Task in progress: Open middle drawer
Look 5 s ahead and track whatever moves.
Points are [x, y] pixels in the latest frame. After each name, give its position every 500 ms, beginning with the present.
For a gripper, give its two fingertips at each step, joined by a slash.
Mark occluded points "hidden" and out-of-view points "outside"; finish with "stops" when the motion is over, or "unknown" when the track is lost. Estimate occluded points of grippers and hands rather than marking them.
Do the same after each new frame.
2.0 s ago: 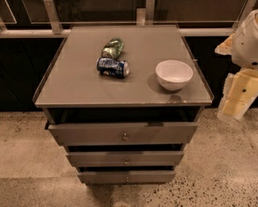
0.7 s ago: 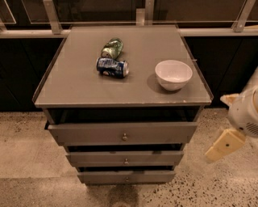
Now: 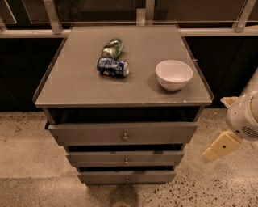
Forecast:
robot gripper: [204, 158]/[222, 100] [198, 174]/[222, 124] [190, 181]/[216, 136] [185, 184]/[210, 141] [180, 185]/[204, 144] [173, 185]/[193, 148] [167, 185]/[181, 152] [168, 179]/[177, 157] [168, 173]/[173, 162] [166, 169]/[167, 166] [159, 170]/[160, 167]

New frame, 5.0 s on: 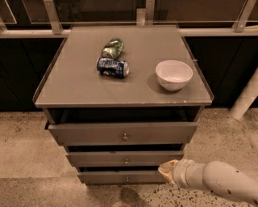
robot gripper: [159, 170]/[160, 167] [158, 163]/[160, 160] [158, 161]/[160, 158] [158, 158]/[161, 155] [159, 155]/[162, 152] [160, 153]/[163, 150] [162, 151]/[166, 148] [164, 148]/[168, 146] [165, 147]/[169, 145] stops

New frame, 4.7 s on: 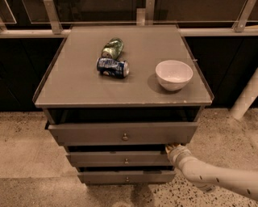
gray drawer with metal knob: [125, 156] [125, 156] [125, 157] [125, 158] [125, 160] [125, 162] [125, 164] [125, 165] [125, 167] stops
robot gripper: [166, 147]/[170, 145] [166, 148]/[170, 146] [167, 149]/[170, 147] [167, 150]/[170, 148] [168, 151]/[171, 149] [167, 155]/[170, 153] [167, 159]/[170, 157] [169, 162]/[171, 159] [170, 165]/[172, 162] [171, 167]/[173, 165] [171, 168]/[173, 166]

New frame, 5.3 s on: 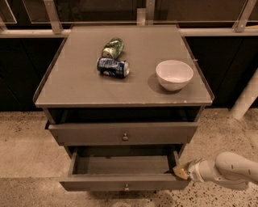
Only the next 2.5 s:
robot gripper: [173, 169]/[175, 167] [173, 166]/[175, 163] [173, 163]/[175, 161] [171, 165]/[177, 160] [169, 168]/[178, 159] [168, 169]/[180, 159]

